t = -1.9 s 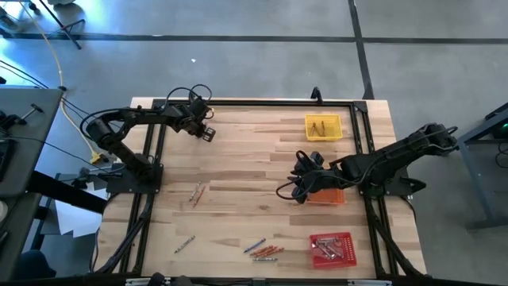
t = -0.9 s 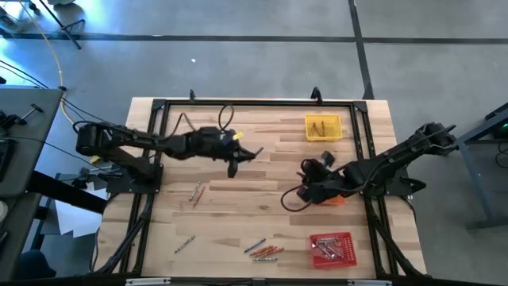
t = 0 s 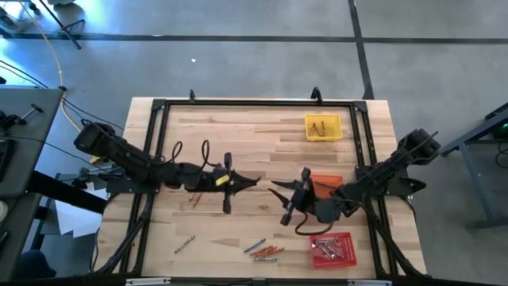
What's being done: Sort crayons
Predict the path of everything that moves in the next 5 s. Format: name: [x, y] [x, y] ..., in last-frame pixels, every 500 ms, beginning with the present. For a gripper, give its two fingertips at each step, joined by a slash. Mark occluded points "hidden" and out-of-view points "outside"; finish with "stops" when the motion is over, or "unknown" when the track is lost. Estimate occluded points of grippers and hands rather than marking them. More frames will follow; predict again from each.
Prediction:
blue crayon: [259, 180] [255, 188] [256, 190] [256, 190] [257, 189] [274, 169] hidden hidden hidden hidden hidden
robot's left gripper: [257, 183]/[257, 183] [253, 191]/[253, 191] [255, 191]/[255, 191] [256, 192]/[256, 192] [257, 190]/[257, 190] [256, 184]/[257, 190] [256, 184]/[257, 190] [256, 183]/[257, 190] [256, 183]/[257, 190] [256, 183]/[257, 190] [255, 197]/[255, 203]
robot's right gripper: [269, 188]/[272, 182] [261, 195]/[262, 189] [258, 194]/[259, 188] [254, 192]/[255, 186] [253, 188]/[253, 187] [270, 164]/[270, 164] [315, 172]/[316, 172] [316, 183]/[317, 183] [318, 189]/[320, 188] [318, 190]/[320, 188] [310, 192]/[312, 190]

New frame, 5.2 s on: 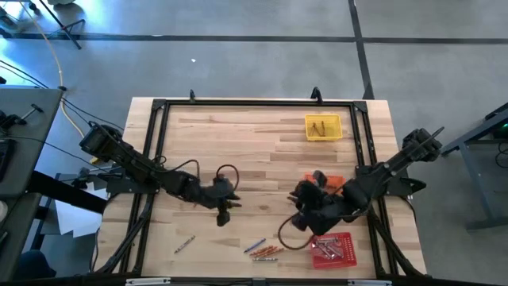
robot's left gripper: [240, 200]/[241, 206] [203, 210]/[205, 215] [201, 197]/[203, 202] [198, 193]/[200, 198] [194, 192]/[196, 197] [194, 192]/[197, 196] [194, 189]/[197, 193] [194, 189]/[197, 193] [193, 191]/[196, 194] [192, 184]/[192, 184] [227, 180]/[227, 180]
robot's right gripper: [289, 197]/[291, 194] [285, 193]/[287, 191] [285, 189]/[287, 186] [285, 189]/[287, 186] [285, 189]/[287, 186] [285, 189]/[287, 186] [285, 190]/[287, 187] [286, 191]/[287, 188] [286, 192]/[288, 189] [288, 191]/[289, 188] [310, 179]/[312, 177]

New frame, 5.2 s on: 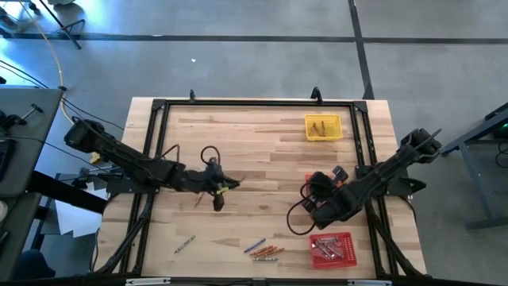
gray crayon: [240, 181] [248, 184] [254, 191] [257, 202] [258, 200] [258, 200] [258, 200] [258, 200] [259, 200] [260, 199] [271, 192]
robot's left gripper: [239, 184]/[239, 184] [248, 186]/[248, 186] [255, 193]/[255, 193] [258, 203]/[258, 203] stops
robot's right gripper: [312, 183]/[314, 181] [283, 193]/[285, 191] [271, 202]/[272, 200] [264, 208]/[265, 205] [262, 206]/[263, 203] [260, 205]/[261, 202] [256, 203]/[257, 200] [254, 206]/[255, 199] [252, 202]/[254, 193] [251, 202]/[252, 193] [251, 197]/[251, 196]

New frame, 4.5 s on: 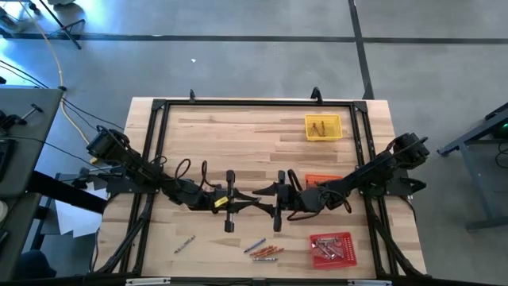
gray crayon: [260, 199] [271, 192] [283, 185] hidden hidden hidden hidden hidden hidden hidden [331, 249]
robot's left gripper: [259, 201]/[259, 201] [259, 199]/[259, 200] [259, 197]/[259, 206] [258, 194]/[259, 203] [257, 188]/[259, 196] [256, 186]/[257, 195] [253, 179]/[256, 188] [252, 182]/[254, 191] [239, 171]/[244, 178] [236, 177]/[238, 184] [201, 192]/[204, 197]
robot's right gripper: [251, 202]/[252, 193] [251, 197]/[251, 196] [274, 181]/[274, 181] [314, 239]/[314, 239] [341, 250]/[341, 249] [340, 253]/[340, 253] [337, 255]/[337, 254] [329, 251]/[331, 248] [317, 256]/[318, 252] [298, 234]/[299, 229] [294, 226]/[295, 221]

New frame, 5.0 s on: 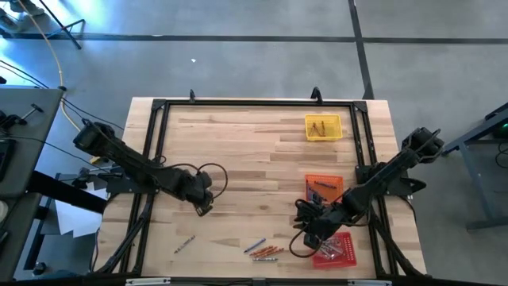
orange crayon: hidden hidden hidden hidden hidden hidden hidden [248, 181] [256, 175] [264, 169] [263, 168]
robot's left gripper: [201, 192]/[204, 197] [200, 192]/[203, 198] [197, 194]/[201, 199] [196, 198]/[200, 202] [198, 201]/[198, 201] [205, 202]/[205, 202] [217, 195]/[217, 195] [251, 182]/[251, 182] [262, 173]/[262, 173] stops
robot's right gripper: [294, 226]/[295, 221] [294, 226]/[295, 221] [294, 226]/[295, 221] [294, 226]/[295, 221] [294, 226]/[295, 221] [294, 226]/[295, 221] [292, 221]/[293, 216] [289, 202]/[291, 197] [288, 177]/[291, 172] [273, 167]/[274, 162] [265, 167]/[266, 162]

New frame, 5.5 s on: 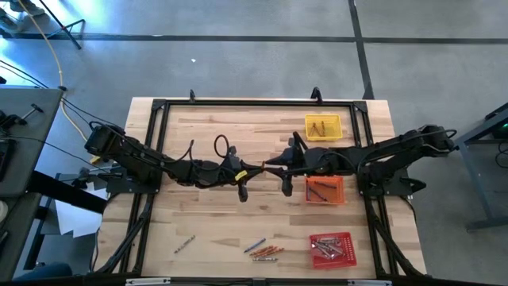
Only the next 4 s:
orange crayon: [263, 167] [262, 166] [263, 163] [270, 147] [288, 141] [306, 136] [321, 131] [321, 131] hidden
robot's left gripper: [264, 169]/[264, 169] [264, 169]/[264, 169] [264, 168]/[264, 168] [263, 166]/[265, 172] [262, 167]/[264, 174] [260, 168]/[262, 175] [260, 168]/[262, 175] [259, 168]/[261, 175] [225, 202]/[227, 207]
robot's right gripper: [264, 169]/[265, 164] [258, 165]/[259, 160] [255, 161]/[255, 161] [269, 146]/[269, 145] [314, 113]/[314, 113] [315, 118]/[315, 118] [317, 122]/[318, 121] [319, 125]/[322, 123] [300, 143]/[303, 140]

